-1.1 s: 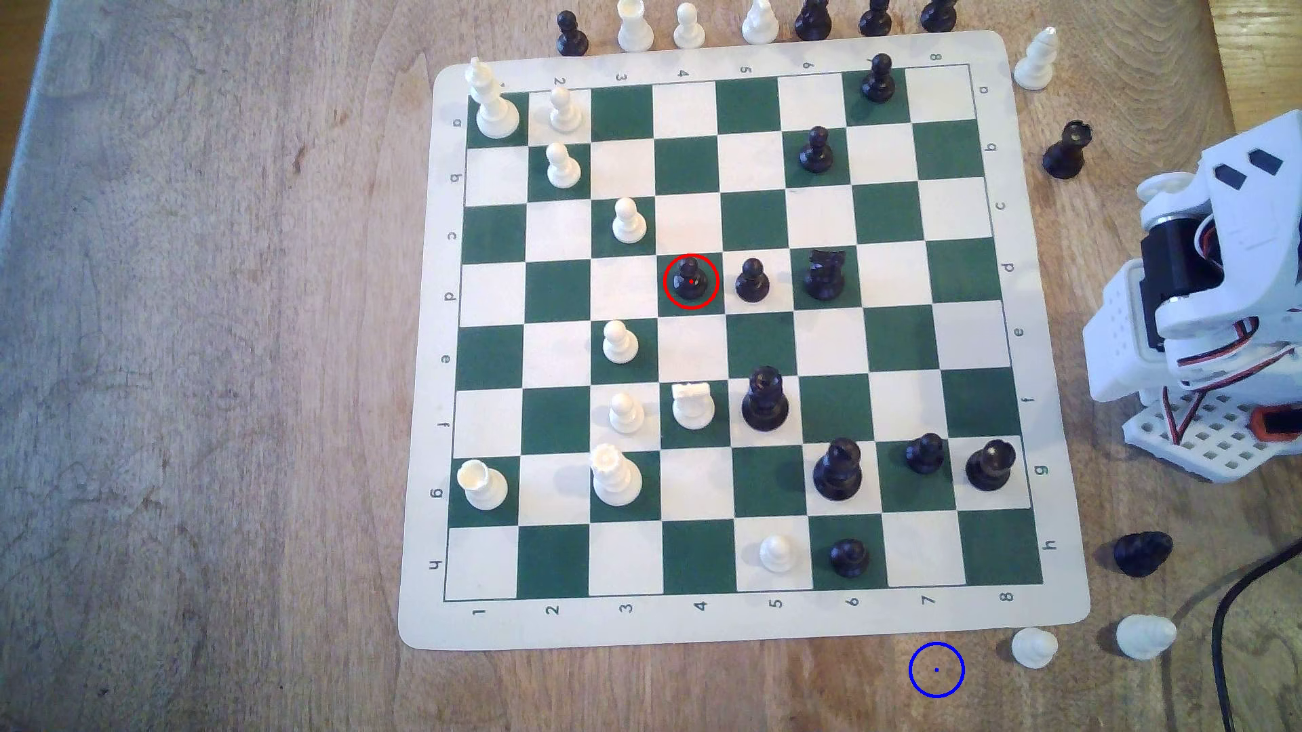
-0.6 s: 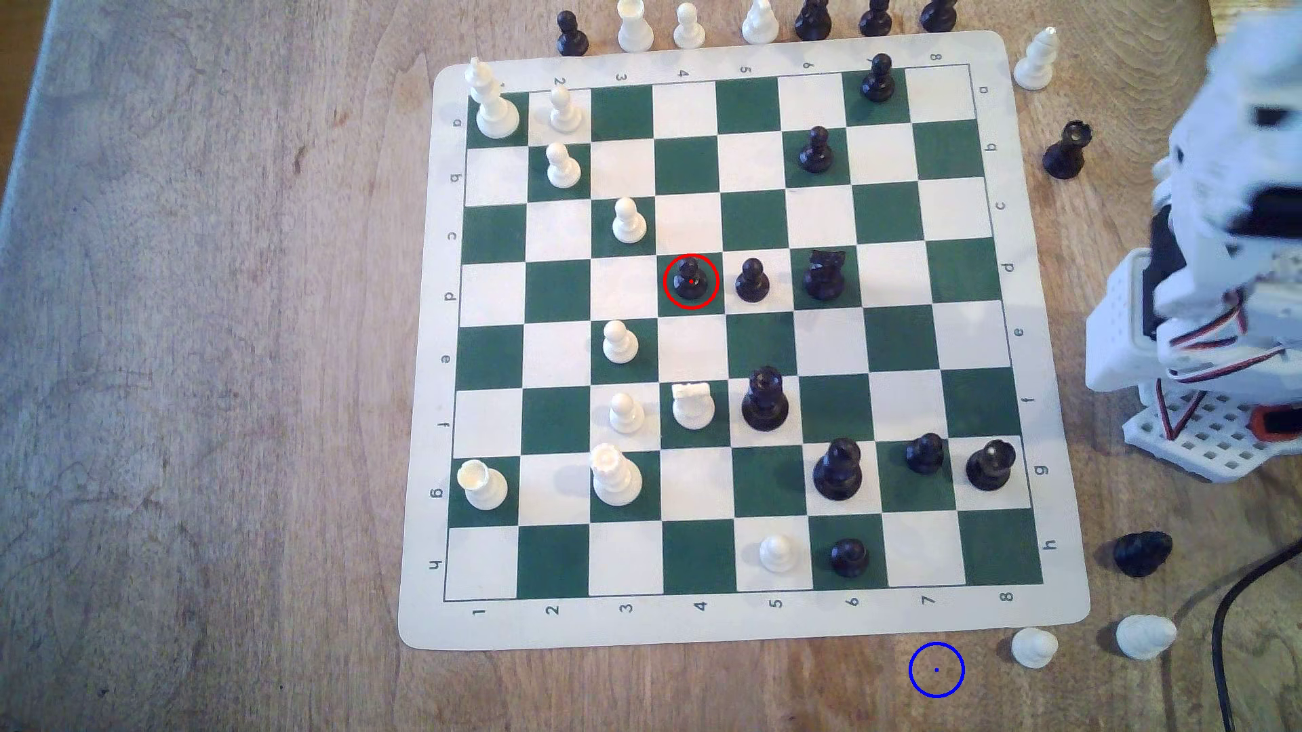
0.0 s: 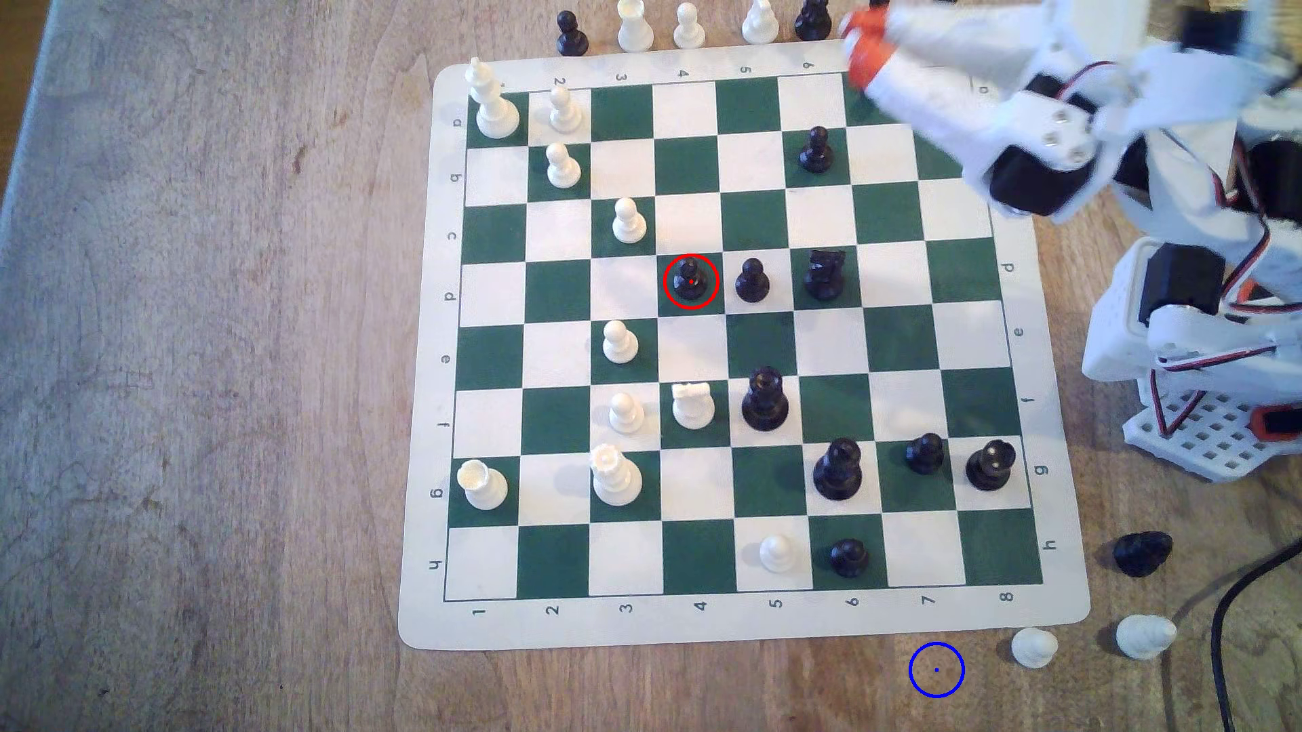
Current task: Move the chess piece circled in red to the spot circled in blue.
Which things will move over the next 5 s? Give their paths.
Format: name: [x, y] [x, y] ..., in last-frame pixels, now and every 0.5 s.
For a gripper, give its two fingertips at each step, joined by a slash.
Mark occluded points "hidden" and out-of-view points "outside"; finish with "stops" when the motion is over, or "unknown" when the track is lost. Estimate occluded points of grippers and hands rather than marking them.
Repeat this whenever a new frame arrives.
gripper: [807, 90]/[807, 90] [747, 189]/[747, 189] [727, 254]/[729, 246] [707, 285]/[713, 271] [685, 283]/[692, 263] [681, 265]/[689, 243] [686, 280]/[695, 253] [687, 284]/[696, 257] [679, 293]/[686, 269] [674, 292]/[680, 273] [672, 291]/[675, 281]

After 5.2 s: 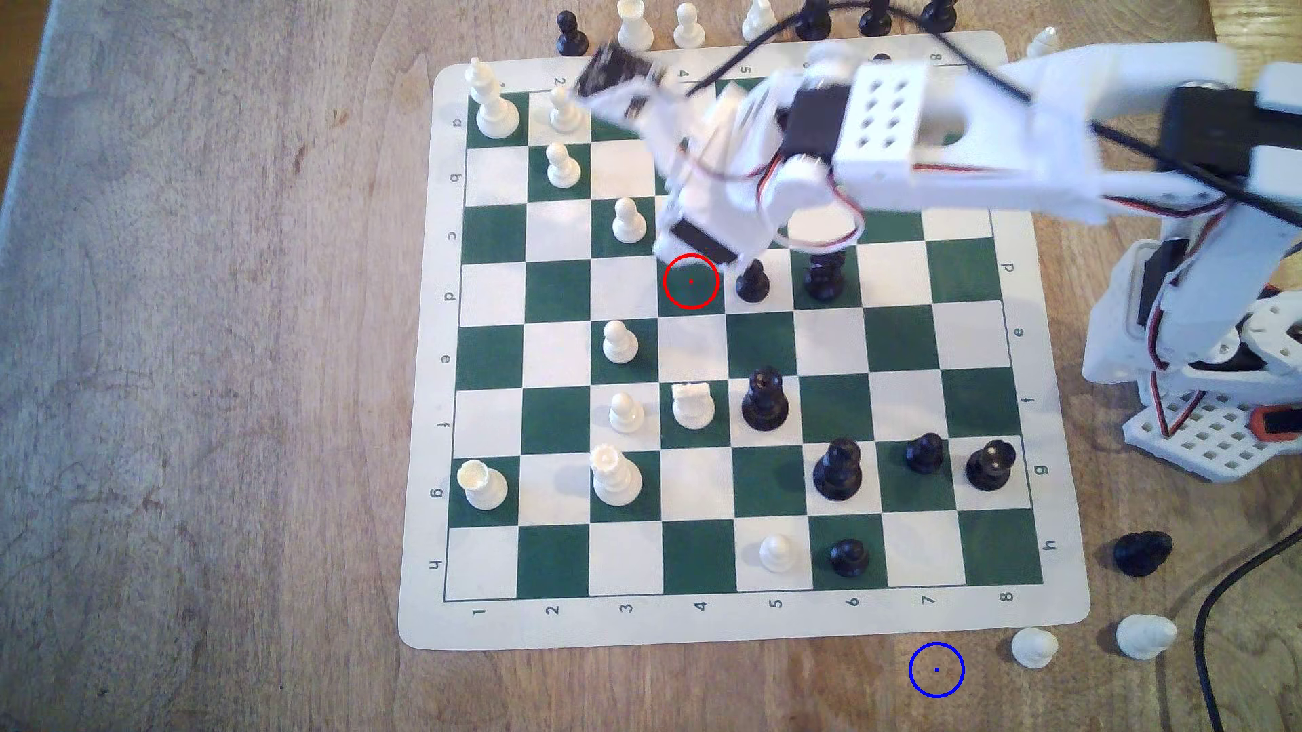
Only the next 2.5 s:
black pawn: hidden [753, 353] [863, 538] [943, 657] hidden hidden
gripper: [664, 254]/[668, 244] [743, 331]/[744, 318] [890, 568]/[882, 555] [963, 674]/[952, 663] [960, 680]/[949, 672] [943, 678]/[933, 669]

